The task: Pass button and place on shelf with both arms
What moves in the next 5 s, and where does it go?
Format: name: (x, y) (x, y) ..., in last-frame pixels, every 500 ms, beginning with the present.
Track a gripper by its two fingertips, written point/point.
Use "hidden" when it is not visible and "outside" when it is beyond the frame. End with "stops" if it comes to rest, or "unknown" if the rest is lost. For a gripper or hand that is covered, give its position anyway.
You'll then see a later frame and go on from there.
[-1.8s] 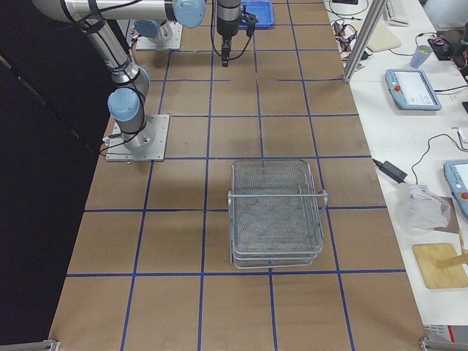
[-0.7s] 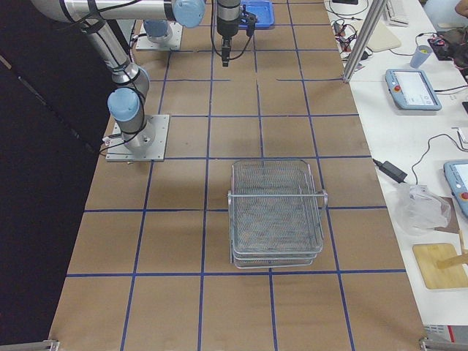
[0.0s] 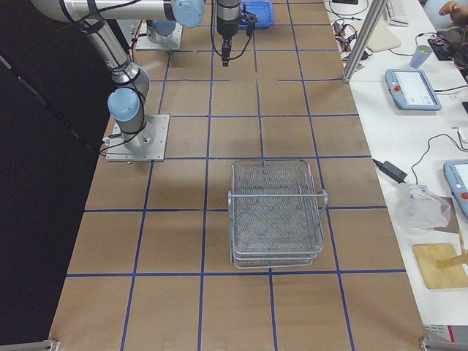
robot's left gripper: outside outside/(249, 6) (249, 10)/(246, 17) (248, 14)/(245, 19) (248, 15)/(246, 18) (255, 10)/(251, 12) (262, 11)/(256, 12) (263, 26)/(256, 26) (259, 35)/(251, 35) (253, 38)/(245, 38) (247, 29)/(238, 29)
robot's right gripper: (228, 51)/(226, 66) (228, 51)/(226, 66) (227, 51)/(225, 66) (227, 50)/(225, 66) (230, 52)/(225, 67) (236, 52)/(230, 66) (247, 49)/(235, 62) (252, 48)/(235, 59) (255, 50)/(233, 56) (261, 44)/(238, 47) (264, 44)/(241, 45)

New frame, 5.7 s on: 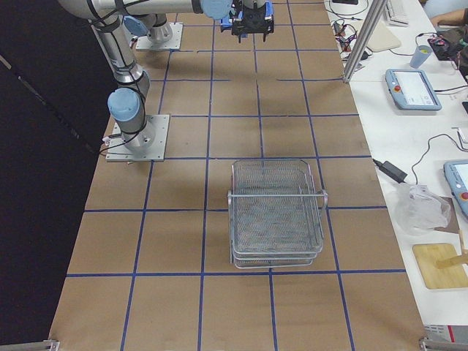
robot's right gripper: (263, 41)/(241, 42) (264, 43)/(242, 44) (263, 38)/(242, 38) (260, 35)/(239, 34) (256, 38)/(235, 38) stops

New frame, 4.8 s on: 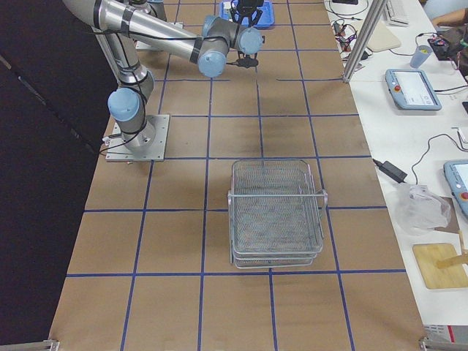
red and blue push button: hidden hidden hidden hidden hidden hidden hidden hidden hidden (253, 96) (261, 119)
robot's left gripper: (249, 34)/(240, 34) (249, 34)/(240, 34) (249, 34)/(240, 34) (249, 34)/(240, 34) (249, 34)/(240, 34) (249, 35)/(240, 34) (254, 32)/(236, 31) (254, 28)/(235, 28) (254, 11)/(235, 12) outside outside
robot's right gripper: (255, 39)/(235, 39) (256, 39)/(235, 39) (255, 39)/(235, 39) (255, 39)/(236, 39) (251, 39)/(241, 39) (250, 39)/(242, 39) (251, 38)/(242, 38) (259, 43)/(250, 43) (261, 68)/(252, 70) (259, 93)/(251, 97) (266, 106)/(260, 112)

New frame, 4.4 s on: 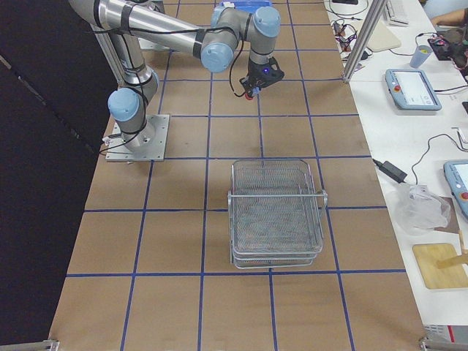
red and blue push button: (252, 93) (260, 115) (268, 138) (275, 161) (269, 168) (264, 172) (261, 175) stops
robot's right gripper: (258, 91)/(250, 95) (265, 105)/(259, 110) (269, 125)/(265, 132) (283, 153)/(278, 161) (275, 163)/(270, 170) (269, 167)/(263, 176) (265, 151)/(252, 168) (263, 108)/(255, 126) (254, 69)/(254, 84) (240, 62)/(241, 77) (230, 56)/(231, 71)

